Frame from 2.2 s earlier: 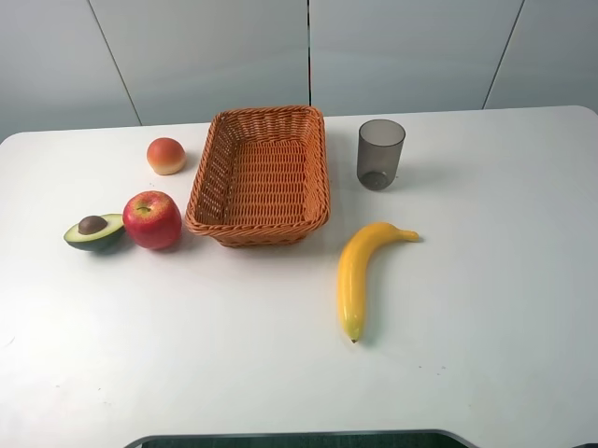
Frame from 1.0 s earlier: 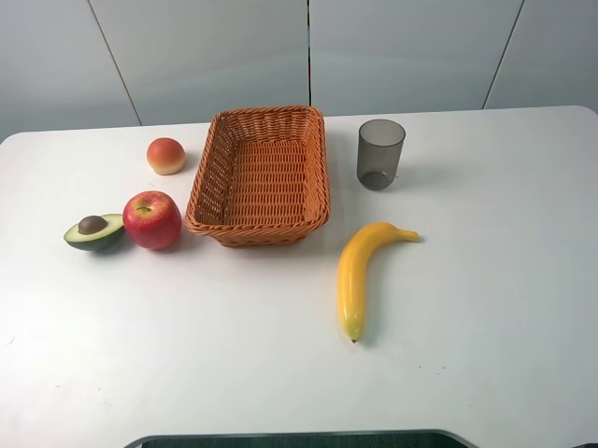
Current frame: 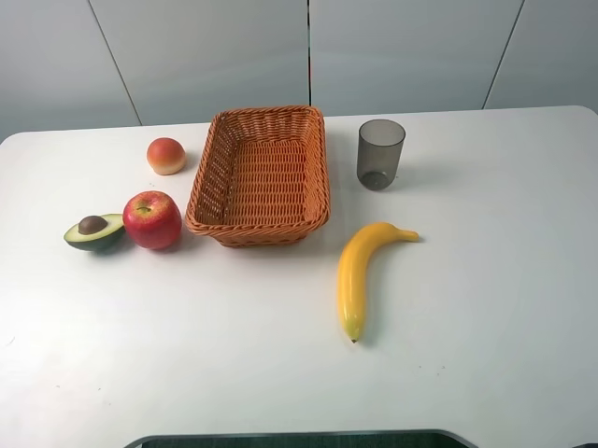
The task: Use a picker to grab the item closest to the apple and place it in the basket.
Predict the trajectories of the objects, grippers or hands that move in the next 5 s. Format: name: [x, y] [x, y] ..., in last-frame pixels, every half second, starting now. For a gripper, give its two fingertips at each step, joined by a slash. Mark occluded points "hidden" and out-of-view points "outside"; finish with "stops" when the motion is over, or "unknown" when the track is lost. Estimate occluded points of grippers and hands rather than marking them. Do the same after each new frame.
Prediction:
black robot gripper: outside [43, 210]/[27, 166] [66, 237]/[60, 198] [79, 234]/[73, 202] [84, 233]/[77, 205] [90, 233]/[83, 207] [95, 245]/[90, 219] [103, 251]/[98, 226] [108, 255]/[103, 229] [113, 259]/[107, 232] [115, 260]/[108, 233]

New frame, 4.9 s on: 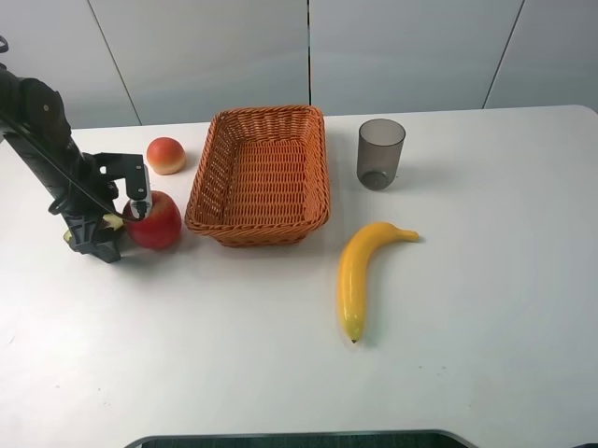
halved avocado: [95, 232] [95, 232] [95, 232] [92, 227] [83, 217] [84, 206] [92, 193] [119, 179] [161, 162] [199, 155] [238, 159]
black robot gripper: [115, 260]/[108, 233] [116, 257]/[108, 233] [115, 253]/[107, 233] [111, 248]/[104, 227] [102, 240]/[96, 216] [104, 229]/[97, 203] [114, 216]/[104, 190] [142, 201]/[132, 176] [188, 182]/[174, 158] [228, 169]/[212, 146] [268, 162]/[247, 145]

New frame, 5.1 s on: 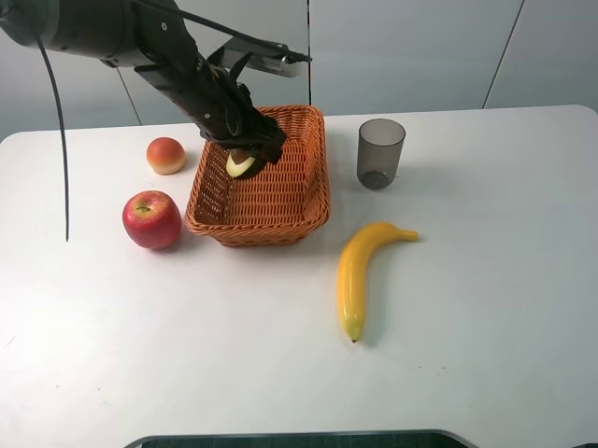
halved avocado: [248, 160] [262, 171] stops
black robot gripper: [278, 161]/[255, 145] [276, 165]/[265, 141] [265, 156]/[260, 129] [212, 137]/[208, 104] [94, 150]/[78, 110] outside outside outside outside outside outside

